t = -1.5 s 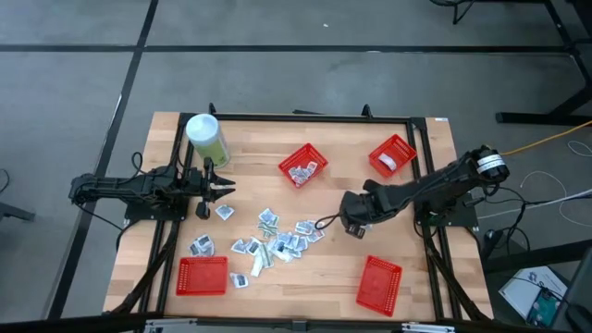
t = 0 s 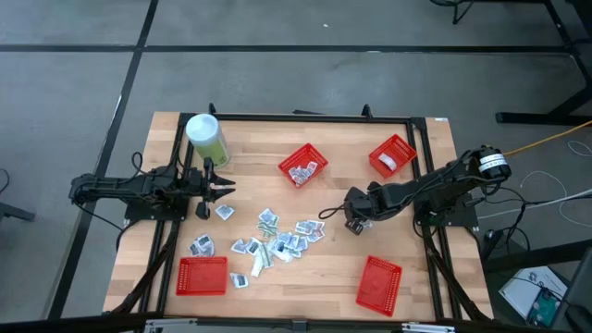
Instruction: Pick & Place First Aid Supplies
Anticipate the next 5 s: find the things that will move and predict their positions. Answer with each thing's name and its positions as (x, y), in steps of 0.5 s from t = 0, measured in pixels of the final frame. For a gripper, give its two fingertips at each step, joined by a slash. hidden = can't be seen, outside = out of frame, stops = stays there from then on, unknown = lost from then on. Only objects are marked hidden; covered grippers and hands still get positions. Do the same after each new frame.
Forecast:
robot's right gripper: (354, 211)/(354, 211) (337, 213)/(337, 213) (330, 217)/(330, 216) (343, 218)/(343, 217) (347, 216)/(347, 209) (350, 215)/(351, 208) (349, 216)/(352, 210) (349, 214)/(352, 209) (347, 215)/(351, 210) (348, 215)/(350, 211) (346, 214)/(346, 213)

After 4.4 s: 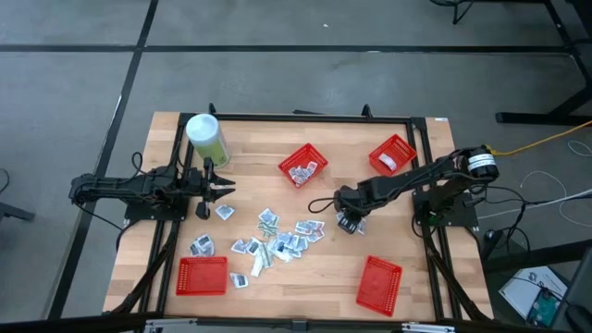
small blue-white wipe packet: (343, 217) (343, 217) hidden hidden hidden hidden (299, 171) stops
robot's right gripper: (347, 216)/(350, 211) (347, 214)/(347, 213) (330, 211)/(330, 211) (305, 201)/(305, 201) (302, 170)/(302, 170) (304, 157)/(304, 156) (302, 163)/(304, 159) (307, 178)/(309, 172) (316, 198)/(318, 192) (323, 216)/(325, 209) (331, 226)/(333, 218)

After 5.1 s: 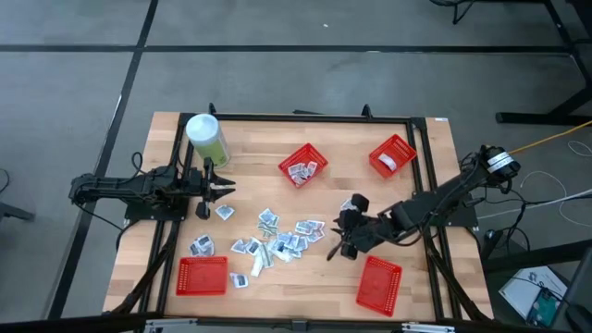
robot's right gripper: (332, 227)/(334, 220) (339, 237)/(340, 229) (347, 248)/(348, 240) (346, 243)/(347, 235) (348, 230)/(350, 223) (350, 225)/(353, 218) (347, 222)/(350, 216) (346, 220)/(350, 214) (345, 221)/(349, 215) (344, 225)/(347, 220) (344, 228)/(346, 224)

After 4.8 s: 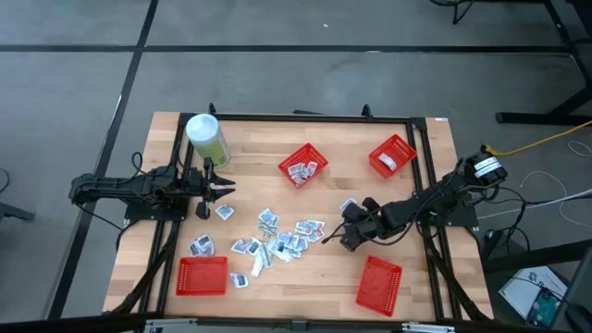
robot's right gripper: (343, 227)/(346, 222) (344, 227)/(345, 226) (334, 232)/(334, 232) (334, 236)/(336, 231) (335, 238)/(336, 231) (335, 233)/(336, 233) (327, 222)/(327, 221) (310, 210)/(310, 209) (297, 181)/(297, 180) (301, 161)/(301, 160) (301, 165)/(304, 157)

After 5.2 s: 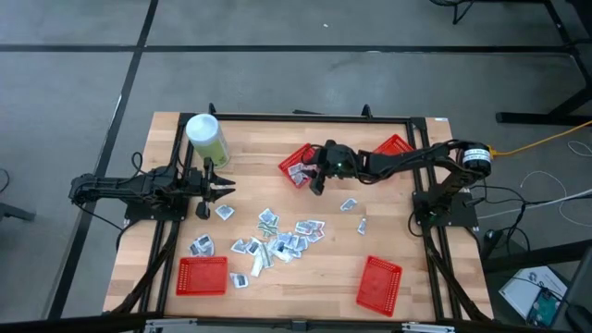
small blue-white wipe packet: (348, 204) (348, 204) hidden hidden hidden hidden hidden hidden (327, 200) (319, 180) (315, 161)
robot's right gripper: (302, 168)/(306, 160) (309, 187)/(312, 178) (332, 207)/(335, 198) (344, 208)/(347, 199) (343, 209)/(347, 201) (345, 209)/(348, 204) (343, 208)/(344, 207) (335, 205)/(335, 204) (324, 198)/(324, 197) (319, 177)/(319, 176) (320, 156)/(320, 156)

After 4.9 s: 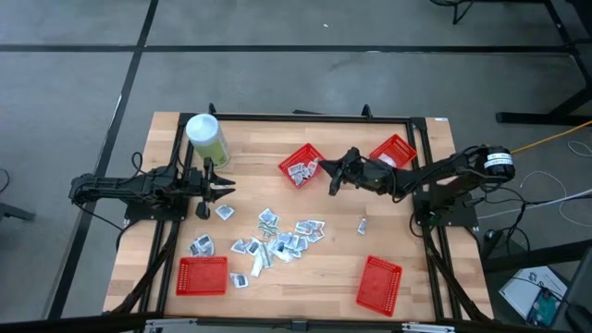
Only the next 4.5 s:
small blue-white wipe packet: (317, 162) (306, 158) (302, 164) (299, 170) stops
robot's right gripper: (320, 159)/(320, 159) (309, 155)/(309, 154) (309, 154)/(310, 153) (306, 163)/(307, 162) (312, 182)/(313, 180) (322, 202)/(323, 200) (335, 221)/(335, 220) (350, 237)/(350, 235) (358, 232)/(358, 230) (358, 234)/(358, 232)

